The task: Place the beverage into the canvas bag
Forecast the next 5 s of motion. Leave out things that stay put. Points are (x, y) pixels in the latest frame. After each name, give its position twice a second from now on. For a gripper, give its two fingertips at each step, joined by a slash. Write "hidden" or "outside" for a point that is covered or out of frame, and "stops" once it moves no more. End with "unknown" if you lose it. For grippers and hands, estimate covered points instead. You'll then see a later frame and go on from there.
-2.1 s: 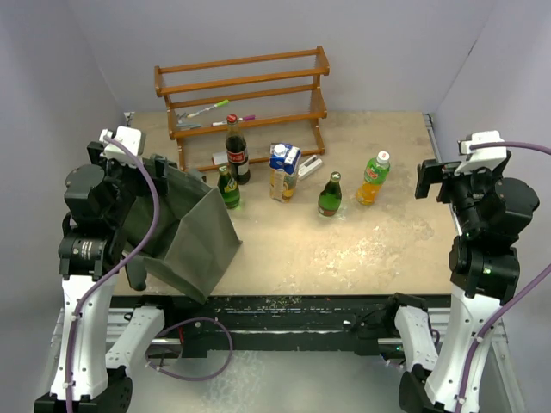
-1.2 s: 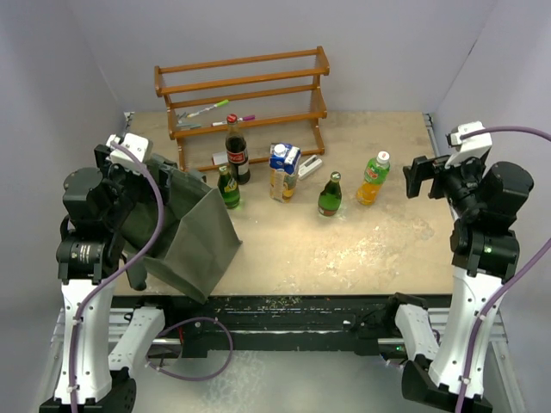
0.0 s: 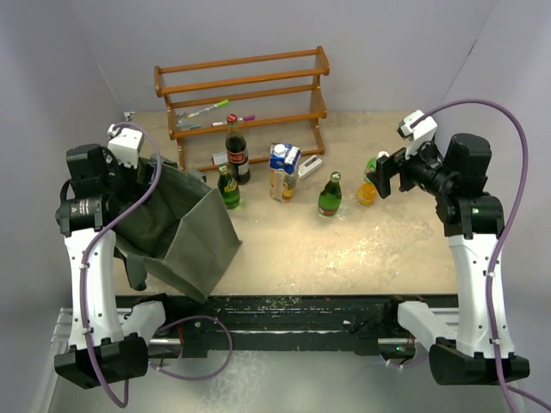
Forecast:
green glass bottle with yellow label: (228, 188) (228, 188) (228, 188) (228, 188) (228, 188) (228, 188) (228, 188) (228, 188) (228, 189) (230, 188) (246, 176)
robot's left gripper: (112, 177)/(147, 186) (133, 183)/(149, 188) (160, 191)/(163, 192) (153, 192)/(165, 195) (137, 195)/(143, 196) (130, 197)/(130, 197) (123, 197)/(123, 197) (128, 195)/(128, 195) (130, 195)/(130, 195) (134, 194)/(134, 194) (150, 188)/(150, 188)
robot's right gripper: (369, 173)/(399, 153) (351, 174)/(378, 151) (328, 176)/(349, 151) (311, 180)/(329, 155) (306, 180)/(326, 155) (313, 176)/(335, 152) (265, 173)/(279, 147) (223, 172)/(235, 151) (215, 176)/(224, 161) (218, 178)/(222, 171) (232, 171)/(237, 162)

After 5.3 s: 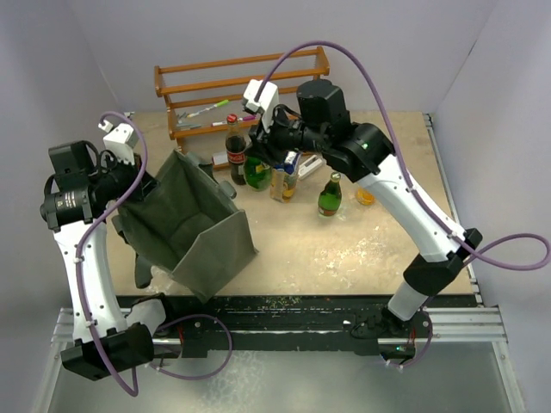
olive canvas bag: (187, 227) (197, 226) (209, 226) (211, 228) (211, 229) (211, 229) stops
green glass bottle with yellow label: (257, 168) (254, 166) (243, 164) (227, 178) (216, 189) (213, 198) (227, 205) (232, 207) (223, 208) (227, 213) (230, 220)
robot's left gripper: (158, 181)/(158, 181) (187, 174)/(187, 174) (202, 171)/(202, 171) (199, 165)/(209, 170) (180, 158)/(199, 170) (182, 162)/(197, 177) (193, 170)/(196, 173) (196, 181)/(196, 181) stops
robot's right gripper: (245, 149)/(249, 139) (257, 137)/(262, 125) (231, 137)/(235, 125) (204, 163)/(206, 150) (191, 169)/(193, 157) (193, 187)/(195, 177) (210, 199)/(211, 188) (215, 200)/(216, 189) (205, 201)/(206, 191) (213, 205)/(213, 195) (216, 209)/(217, 200)

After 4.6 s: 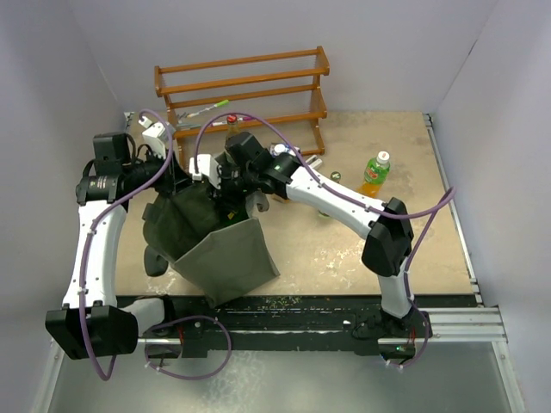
robot's right gripper: (215, 206)/(215, 197) (217, 212)/(218, 203) (215, 212)/(216, 203) (213, 205)/(216, 187) (210, 197)/(215, 172) (210, 181)/(216, 152) (230, 140)/(247, 113) (230, 132)/(247, 113) (220, 121)/(237, 104) (221, 128)/(236, 113) (220, 126)/(230, 116)

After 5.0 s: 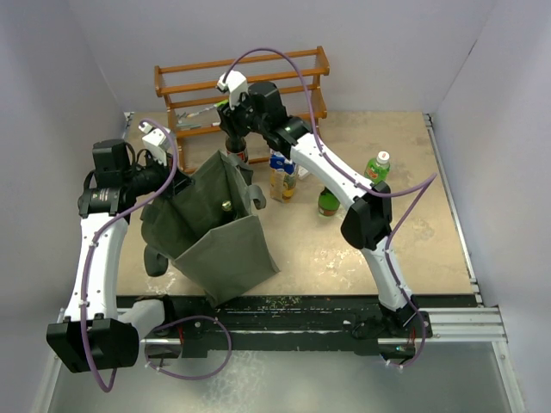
Coca-Cola bottle: (237, 152) (237, 153) (239, 154) (244, 150) (251, 133) (258, 125) (256, 141) (235, 163) (220, 183) (220, 197) (225, 198)
robot's left gripper: (194, 180)/(194, 180) (194, 180)/(194, 180) (194, 180)/(194, 180) (194, 180)/(194, 180) (194, 179)/(194, 179) (200, 180)/(200, 180) (203, 179)/(203, 179) (205, 179)/(205, 179) (206, 178)/(206, 178) (208, 175)/(214, 181) (201, 164)/(215, 179)
robot's right gripper: (220, 126)/(230, 116) (221, 127)/(231, 117) (224, 129)/(230, 123) (231, 130)/(237, 124) (236, 89)/(243, 81) (241, 91)/(247, 81) (243, 97)/(247, 84) (192, 131)/(194, 119) (187, 160)/(187, 149) (187, 174)/(185, 164) (198, 174)/(195, 163)

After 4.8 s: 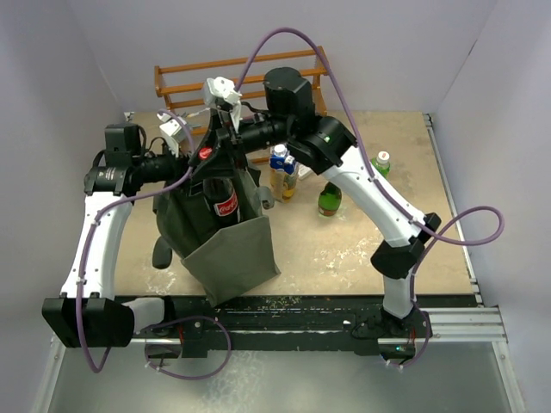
Coca-Cola bottle: (221, 199) (233, 197) (227, 200) (218, 197) (209, 199) (201, 204) (192, 212) (193, 212) (198, 220) (202, 219) (203, 219)
robot's left gripper: (204, 170)/(216, 182) (194, 152)/(211, 168) (169, 159)/(191, 177) (175, 173)/(186, 183) (183, 178)/(186, 180) (189, 176)/(189, 176) stops
robot's right gripper: (191, 174)/(188, 163) (206, 173)/(203, 160) (195, 175)/(193, 164) (188, 173)/(186, 162) (178, 177)/(176, 167) (172, 184)/(170, 175) (162, 192)/(160, 183) (163, 195)/(160, 185) (170, 206)/(167, 197) (180, 207)/(177, 199) (181, 204)/(179, 195)

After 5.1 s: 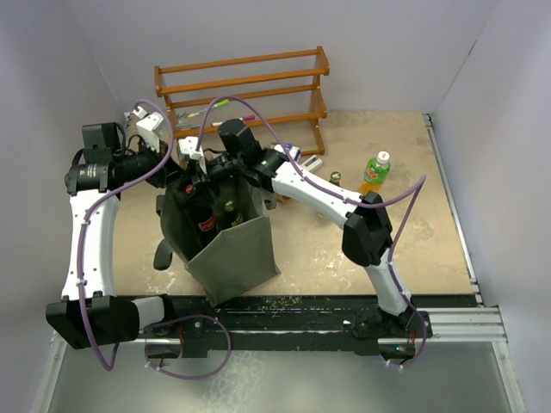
blue and orange juice carton: (284, 172) (284, 172) (284, 172) (284, 172) (284, 172) (284, 172) (284, 173) (287, 177) (298, 179) (301, 159) (291, 132)
robot's left gripper: (188, 173)/(188, 173) (187, 171)/(187, 171) (188, 172)/(188, 172) (183, 167)/(192, 173) (178, 161)/(195, 173) stops
robot's right gripper: (182, 204)/(179, 190) (183, 204)/(179, 181) (189, 194)/(184, 163) (238, 172)/(244, 136) (281, 159)/(301, 132) (279, 172)/(298, 148) (276, 169)/(291, 147) (280, 168)/(288, 154) (294, 172)/(303, 158) (303, 152)/(313, 135) (294, 123)/(305, 101)

